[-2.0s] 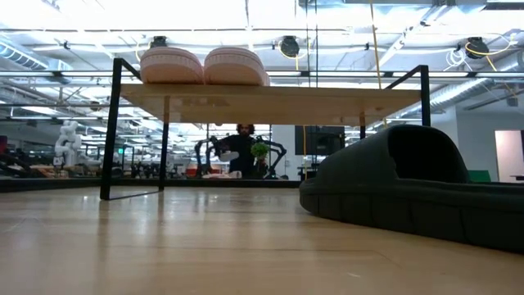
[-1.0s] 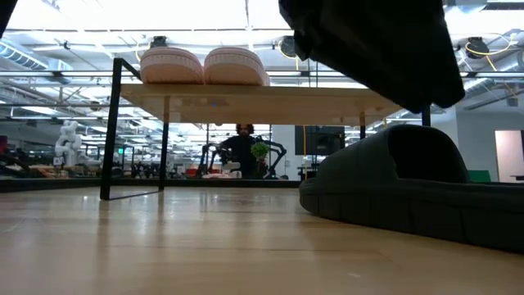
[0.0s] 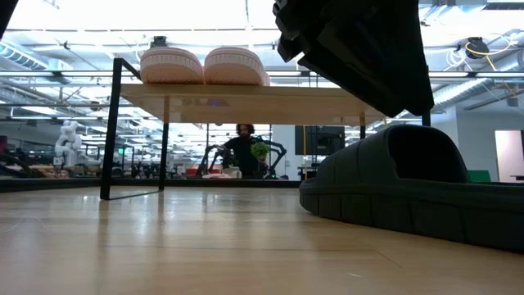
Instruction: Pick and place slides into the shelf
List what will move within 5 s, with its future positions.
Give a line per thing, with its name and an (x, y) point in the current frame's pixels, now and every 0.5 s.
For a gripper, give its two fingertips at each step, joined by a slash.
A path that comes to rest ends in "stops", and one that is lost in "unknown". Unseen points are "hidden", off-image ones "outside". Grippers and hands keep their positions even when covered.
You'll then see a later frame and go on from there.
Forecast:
black slide sandal: (419, 192) (418, 195) (411, 196) (408, 196) (408, 195) (408, 194) stops
robot's left gripper: (397, 110)/(421, 109) (389, 144)/(414, 152) (359, 151)/(380, 161) (354, 157)/(356, 158) (359, 149)/(361, 150) (364, 125)/(377, 129) (360, 131)/(385, 137) (360, 96)/(383, 99) (353, 120)/(374, 128) (348, 123)/(368, 132) (346, 141)/(366, 155)

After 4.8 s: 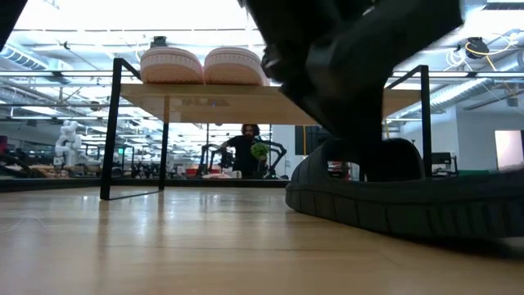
black slide sandal: (409, 192) (407, 188) (404, 169) (394, 90) (371, 33) (330, 8) (317, 16) (321, 45) (317, 47) (311, 41) (306, 39)
robot's left gripper: (353, 143)/(374, 156) (334, 138)/(350, 152) (343, 156)/(344, 157) (358, 78)/(359, 78) outside outside outside (307, 43)/(307, 43) (306, 57)/(306, 57) (295, 31)/(295, 31) (293, 25)/(293, 25)

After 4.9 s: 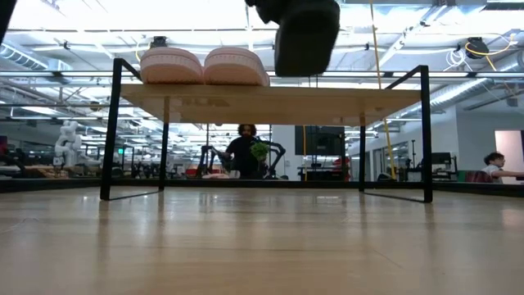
black slide sandal: (306, 37) (305, 49) (304, 60) (303, 66) (303, 67) (304, 69) stops
robot's left gripper: (298, 33)/(298, 33) (293, 41)/(293, 41) (290, 56)/(290, 56) (290, 66)/(290, 66) (290, 65)/(290, 65) (291, 69)/(291, 69) stops

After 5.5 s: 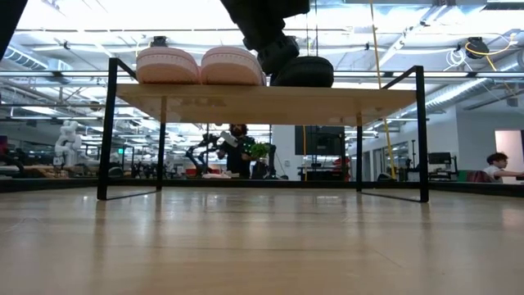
robot's left gripper: (287, 71)/(290, 77) (286, 67)/(291, 76) (288, 67)/(293, 75) (290, 68)/(295, 76) (294, 33)/(300, 40) outside outside outside outside stops

